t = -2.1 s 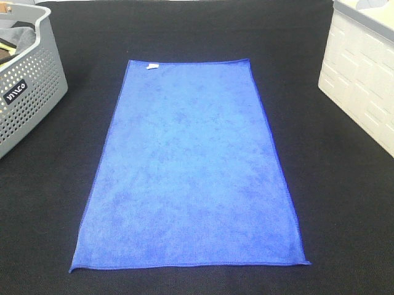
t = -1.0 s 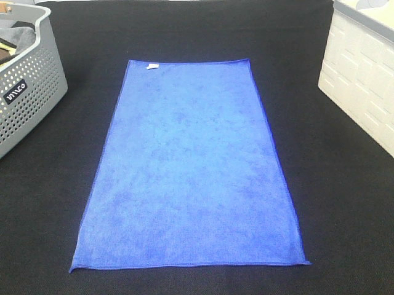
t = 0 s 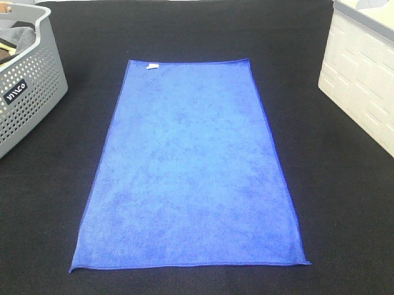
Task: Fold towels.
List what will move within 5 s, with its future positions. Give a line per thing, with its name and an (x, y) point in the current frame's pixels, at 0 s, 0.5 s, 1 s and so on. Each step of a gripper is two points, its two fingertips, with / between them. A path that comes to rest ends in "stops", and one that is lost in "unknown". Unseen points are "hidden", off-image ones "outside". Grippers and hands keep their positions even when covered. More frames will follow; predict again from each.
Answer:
blue towel: (190, 171) (190, 171) (190, 171) (190, 171) (190, 171) (190, 171) (190, 171) (191, 171) (192, 174) (189, 185) (185, 195)
left gripper: outside outside outside outside outside outside outside (110, 215)/(84, 230) (123, 220)/(111, 228) (100, 243)/(91, 250) (77, 267)/(71, 272)
right gripper: outside outside outside outside outside outside outside (279, 215)/(313, 234) (279, 223)/(300, 236) (289, 238)/(303, 247) (299, 252)/(307, 257)

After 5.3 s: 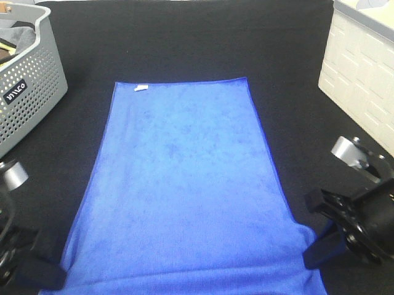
blue towel: (183, 200) (183, 190) (183, 160) (182, 130) (182, 128) (183, 127) (183, 126) (183, 126) (183, 126) (183, 129) (182, 141)
left gripper: (65, 279)/(61, 284) (69, 242)/(66, 246) (89, 164)/(86, 168) (110, 90)/(106, 92) (122, 96)/(107, 102) (133, 102)/(109, 112) (137, 116)/(103, 129) (119, 149)/(80, 163) (120, 148)/(96, 156) (117, 150)/(106, 154) (101, 169)/(97, 170)
right gripper: (305, 259)/(309, 263) (306, 234)/(310, 238) (277, 157)/(280, 160) (247, 82)/(252, 84) (244, 90)/(258, 94) (241, 97)/(264, 104) (242, 109)/(273, 117) (257, 128)/(285, 137) (251, 138)/(270, 141) (249, 147)/(260, 146) (262, 159)/(266, 158)

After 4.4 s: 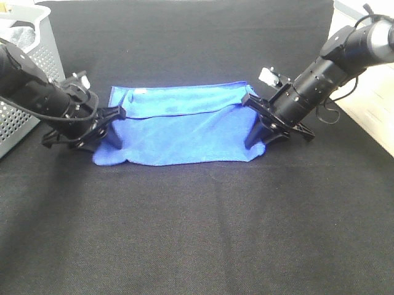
blue towel: (183, 126) (182, 139) (180, 143) (177, 145) (176, 141) (177, 138) (177, 138) (177, 138) (158, 132) (156, 127) (182, 131)
left gripper: (121, 146)/(108, 151) (104, 165)/(99, 167) (95, 166)/(91, 167) (87, 163)/(83, 164) (98, 141)/(94, 142) (110, 127)/(94, 130) (120, 127)/(80, 136) (114, 138)/(99, 141) (97, 111)/(91, 113) (116, 89)/(112, 90) (199, 89)/(183, 97)
right gripper: (247, 145)/(259, 144) (259, 156)/(265, 156) (264, 151)/(268, 151) (266, 142)/(270, 142) (258, 131)/(262, 132) (249, 128)/(263, 132) (239, 126)/(276, 137) (239, 126)/(276, 137) (240, 120)/(278, 132) (244, 104)/(285, 118) (256, 86)/(301, 98)

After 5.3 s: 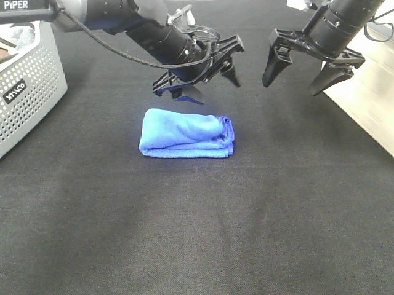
left gripper: (239, 86)/(204, 103) (189, 61)/(153, 75) (163, 53)/(127, 67) (148, 54)/(114, 68) (139, 54)/(104, 67) (117, 45)/(77, 51) (53, 30)/(10, 34) outside outside outside outside
right gripper: (265, 85)/(313, 95) (219, 70)/(257, 94) (195, 79)/(228, 107) (181, 100)/(212, 127) (200, 110)/(232, 133) (227, 97)/(266, 113) (261, 61)/(309, 78) (337, 108)/(388, 126) outside outside outside

